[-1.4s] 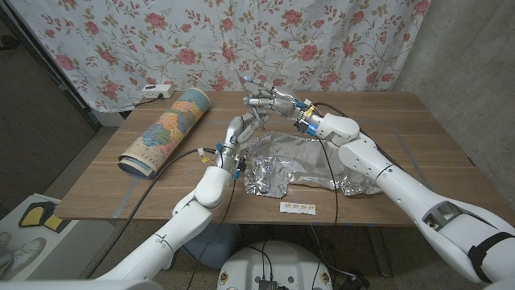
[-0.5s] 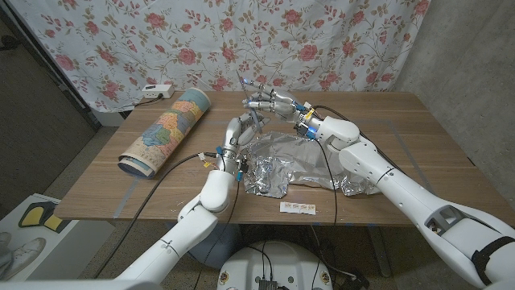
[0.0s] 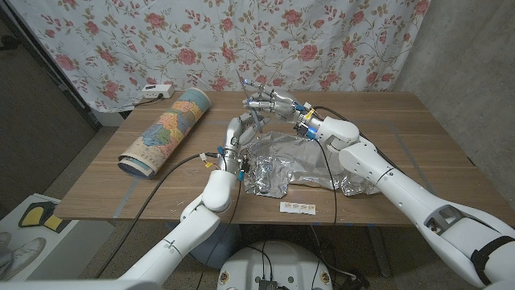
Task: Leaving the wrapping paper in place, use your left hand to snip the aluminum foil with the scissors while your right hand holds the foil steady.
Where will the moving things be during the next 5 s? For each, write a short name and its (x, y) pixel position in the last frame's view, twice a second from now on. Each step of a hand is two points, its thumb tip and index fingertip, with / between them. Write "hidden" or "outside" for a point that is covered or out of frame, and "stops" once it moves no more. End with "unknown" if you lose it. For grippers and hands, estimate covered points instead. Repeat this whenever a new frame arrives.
gray-handled scissors: (253, 110) (253, 108) (253, 107) (253, 105) (252, 102) (249, 103) (247, 109) (235, 118) (229, 128) (230, 139) (234, 149)
left robot hand: (267, 120)/(261, 117) (268, 118)/(261, 115) (268, 116)/(261, 113) (269, 114)/(261, 111) (268, 111)/(258, 109) (265, 112)/(256, 114) (258, 115)/(257, 126) (247, 115)/(249, 134) (241, 120)/(244, 143) (243, 129)/(244, 156) (246, 139)/(247, 169)
right robot hand: (248, 105)/(244, 101) (254, 107)/(246, 100) (259, 109)/(248, 98) (265, 111)/(252, 97) (270, 111)/(259, 96) (269, 111)/(265, 98) (268, 113)/(267, 100) stops

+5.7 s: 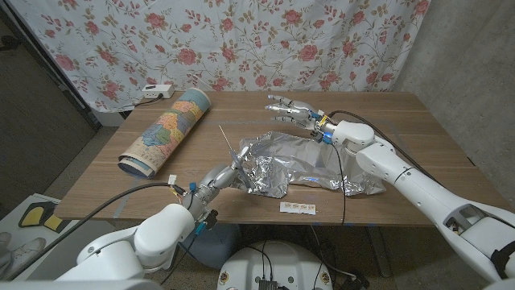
gray-handled scissors: (238, 163) (241, 169) (245, 173) (244, 175) stops
left robot hand: (247, 148)/(250, 183) (250, 154)/(254, 190) (253, 158)/(257, 196) (253, 159)/(258, 198) (252, 160)/(259, 199) (250, 161)/(259, 201) (249, 162)/(259, 202) (247, 163)/(258, 203) (246, 163)/(257, 204) (247, 161)/(257, 202) (249, 161)/(260, 202)
right robot hand: (271, 119)/(266, 107) (269, 118)/(265, 110) (270, 127)/(263, 116) (267, 133)/(258, 121) (263, 138)/(253, 126) (256, 141)/(246, 128) (253, 144)/(242, 130) (252, 146)/(241, 132) (252, 148)/(241, 135) (250, 147)/(242, 137) (254, 147)/(246, 139)

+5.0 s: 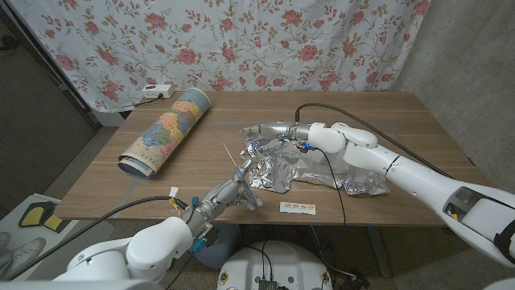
gray-handled scissors: (243, 179) (244, 179) (245, 179) (245, 179) (249, 179) (253, 179) (261, 180) (264, 180) stops
left robot hand: (249, 161)/(260, 202) (250, 161)/(261, 202) (250, 161)/(262, 202) (250, 161)/(263, 202) (253, 161)/(266, 202) (256, 162)/(270, 201) (255, 167)/(277, 201) (259, 167)/(281, 201) (260, 167)/(282, 201) stops
right robot hand: (254, 147)/(246, 139) (258, 140)/(251, 132) (261, 133)/(256, 126) (265, 126)/(262, 120) (266, 121)/(262, 114) (266, 116)/(262, 109) (265, 115)/(261, 108) (265, 116)/(261, 108) (265, 117)/(261, 110) (266, 119)/(262, 112) (267, 121)/(263, 114)

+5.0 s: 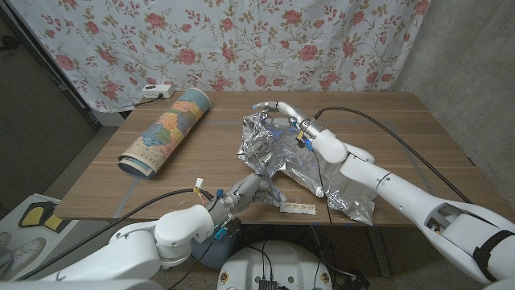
gray-handled scissors: (267, 178) (268, 177) (268, 176) (270, 175) (272, 175) (274, 175) (275, 175) (276, 175) (279, 175) stops
aluminum foil sheet: (307, 164) (308, 165) (310, 168) (313, 170) (315, 172) (316, 173) (318, 174) (320, 176) (323, 178) (326, 180) (327, 180)
left robot hand: (263, 165)/(285, 199) (263, 164)/(285, 197) (263, 163)/(285, 196) (264, 163)/(286, 195) (267, 163)/(289, 195) (268, 163)/(291, 195) (269, 163)/(292, 195) (269, 164)/(293, 195) (271, 164)/(296, 196) (273, 163)/(298, 195) (274, 162)/(300, 194)
right robot hand: (267, 121)/(263, 114) (268, 122)/(265, 115) (270, 124)/(267, 117) (272, 125)/(269, 119) (275, 127)/(272, 120) (276, 128)/(273, 121) (278, 129)/(274, 123) (280, 131)/(276, 125) (282, 134)/(279, 126) (285, 135)/(282, 128) (287, 135)/(284, 128)

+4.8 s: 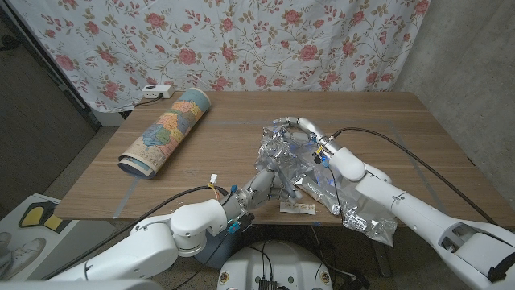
gray-handled scissors: (282, 174) (284, 172) (284, 171) (285, 171) (286, 171) (285, 170) (284, 169) (282, 168) (278, 166) (276, 164) (275, 162)
aluminum foil sheet: (327, 180) (328, 180) (326, 176) (325, 173) stops
left robot hand: (274, 163)/(299, 195) (274, 160)/(301, 192) (274, 158)/(302, 189) (276, 158)/(303, 189) (276, 158)/(304, 189) (278, 156)/(303, 188) (282, 154)/(302, 187) (288, 151)/(300, 186) (297, 161)/(300, 183) (297, 162)/(299, 180) (294, 163)/(298, 178)
right robot hand: (286, 136)/(283, 129) (289, 135)/(285, 127) (286, 131)/(282, 124) (284, 130)/(280, 123) (281, 130)/(277, 123) (279, 130)/(275, 123) (279, 130)/(275, 123) (278, 130)/(274, 123) (277, 130)/(273, 123) stops

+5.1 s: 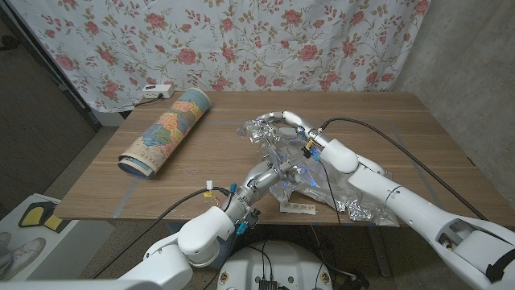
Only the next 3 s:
gray-handled scissors: (274, 162) (263, 155) (257, 152) (252, 150) (246, 148) (236, 148) (230, 147)
aluminum foil sheet: (322, 173) (321, 172) (319, 171) (317, 170) (315, 170) (311, 169) (308, 169)
left robot hand: (293, 163)/(298, 178) (282, 157)/(285, 171) (277, 154)/(277, 167) (272, 151)/(271, 165) (267, 149)/(264, 164) (256, 150)/(255, 164) (250, 150)/(249, 164)
right robot hand: (274, 130)/(269, 123) (271, 130)/(266, 124) (270, 129)/(265, 123) (269, 128)/(265, 121) (267, 126)/(264, 120) (263, 126)/(259, 119) (260, 126)/(257, 119)

